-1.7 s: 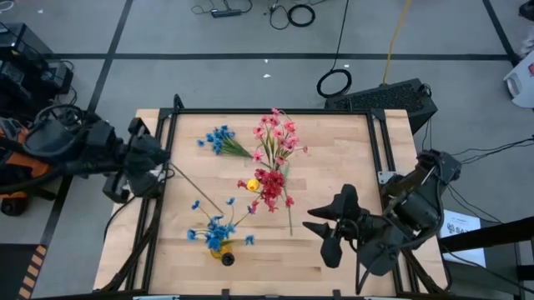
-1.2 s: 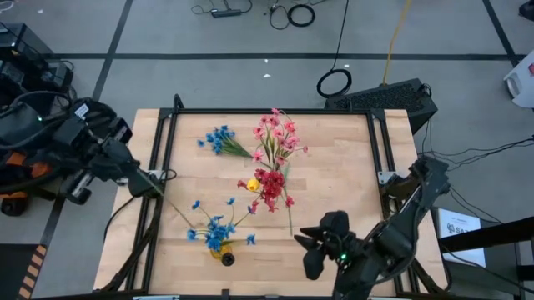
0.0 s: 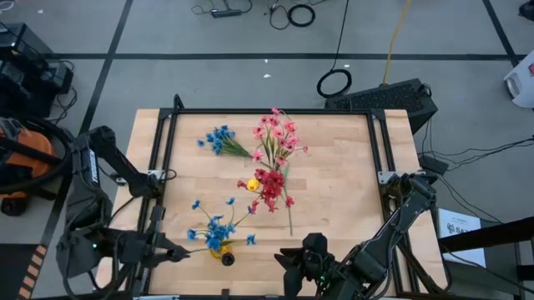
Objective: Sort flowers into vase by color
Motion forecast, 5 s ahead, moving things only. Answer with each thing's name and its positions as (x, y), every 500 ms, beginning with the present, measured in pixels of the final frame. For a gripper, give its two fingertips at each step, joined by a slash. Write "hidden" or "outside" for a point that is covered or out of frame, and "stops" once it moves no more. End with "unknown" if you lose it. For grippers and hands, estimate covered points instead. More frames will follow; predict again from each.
black tulip: (178, 248) (185, 250) (192, 252) (196, 251) (194, 247) (193, 242) (192, 240) (191, 239) (192, 240) (199, 244) (205, 246)
robot's left gripper: (190, 255)/(190, 255) (197, 252)/(197, 252) (197, 253)/(197, 253) (202, 252)/(202, 252) (195, 245)/(195, 245) (195, 241)/(195, 241) (195, 240)/(195, 240) (192, 237)/(192, 237) (192, 239)/(192, 239) (202, 247)/(202, 247) (211, 247)/(211, 247)

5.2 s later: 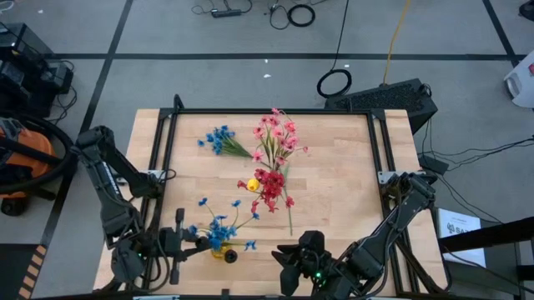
black tulip: (207, 245) (204, 242) (201, 245) (198, 249) (194, 256) stops
robot's left gripper: (212, 244)/(212, 247) (209, 239)/(208, 253) (208, 239)/(205, 253) (200, 238)/(196, 252) (191, 234)/(185, 246) (191, 196)/(190, 208) (200, 161)/(205, 169) (227, 141)/(235, 143) (232, 147)/(240, 147) (231, 150)/(240, 148) (243, 158)/(250, 152)
robot's right gripper: (273, 251)/(278, 246) (273, 252)/(278, 247) (273, 251)/(278, 246) (273, 251)/(278, 246) (273, 246)/(278, 242) (313, 234)/(319, 232) (310, 220)/(315, 218) (328, 187)/(332, 186) (330, 166)/(333, 164) (334, 158)/(335, 157) (334, 161)/(335, 160)

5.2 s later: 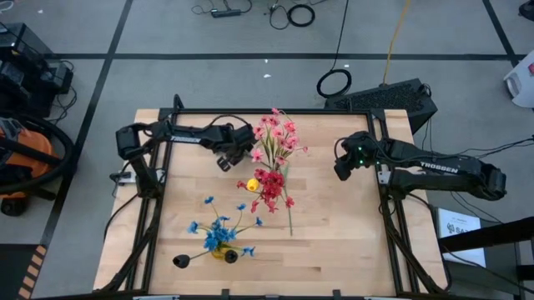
blue flower bunch: (227, 144) (227, 144) (227, 144) (227, 144) (227, 144) (228, 143) (229, 143) (237, 142) (227, 141) (207, 140) (196, 141)
robot's left gripper: (242, 157)/(248, 151) (241, 157)/(247, 151) (242, 160)/(248, 156) (240, 162)/(246, 159) (245, 161)/(251, 158) (244, 156)/(249, 151) (243, 163)/(248, 158) (243, 167)/(244, 166) (215, 168)/(215, 168) (209, 154)/(209, 154) (205, 160)/(205, 160)

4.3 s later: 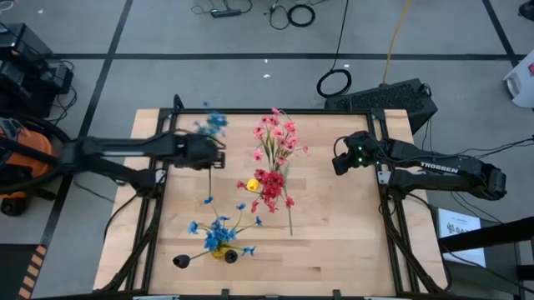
blue flower bunch: (210, 140) (200, 141) (189, 141) (177, 158) (163, 186) (149, 214) (155, 253) (194, 262) (198, 252) (204, 240) (207, 243)
robot's left gripper: (210, 161)/(210, 161) (207, 156)/(207, 156) (204, 166)/(204, 166) (195, 190)/(195, 190) (184, 222)/(184, 222) (160, 253)/(160, 254) (180, 283)/(180, 283) (215, 277)/(215, 278) (216, 258)/(216, 258) (214, 248)/(214, 248) (214, 244)/(214, 245)

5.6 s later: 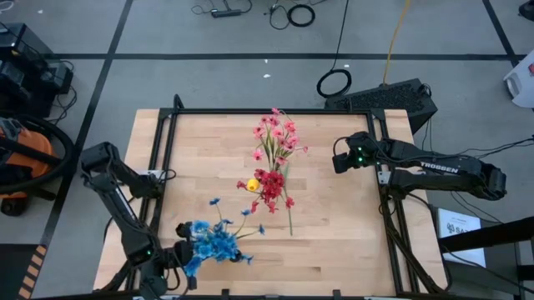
blue flower bunch: (212, 247) (212, 254) (210, 260) stops
robot's left gripper: (221, 251)/(221, 251) (220, 252)/(220, 256) (215, 255)/(215, 263) (208, 258)/(208, 267) (193, 250)/(193, 258) (187, 212)/(192, 218) (189, 191)/(194, 195) (219, 172)/(223, 176) (223, 163)/(225, 168) stops
robot's right gripper: (335, 161)/(337, 161) (335, 161)/(337, 161) (335, 161)/(337, 161) (336, 160)/(337, 160) (336, 160)/(337, 160) (334, 158)/(335, 158) (330, 154)/(331, 154) (318, 144)/(319, 144) (317, 173)/(317, 173) (310, 195)/(310, 195) (285, 205)/(291, 202)

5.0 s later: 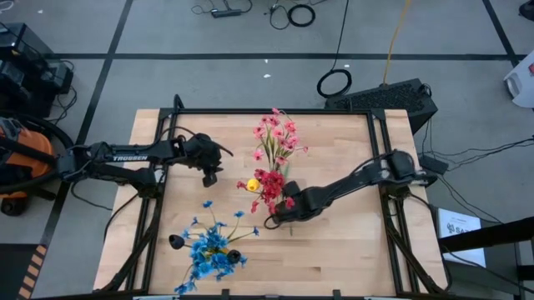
yellow tulip: (288, 185) (288, 185) (301, 169) (314, 152) (330, 134) (323, 154) (300, 157) (284, 157) (272, 158) (268, 155) (269, 160)
robot's right gripper: (285, 205)/(291, 202) (292, 208)/(294, 207) (325, 206)/(326, 206) (326, 190)/(326, 190) (333, 163)/(333, 163) (321, 175)/(321, 175) (296, 175)/(296, 175) (277, 171)/(277, 171) (269, 171)/(269, 171) stops

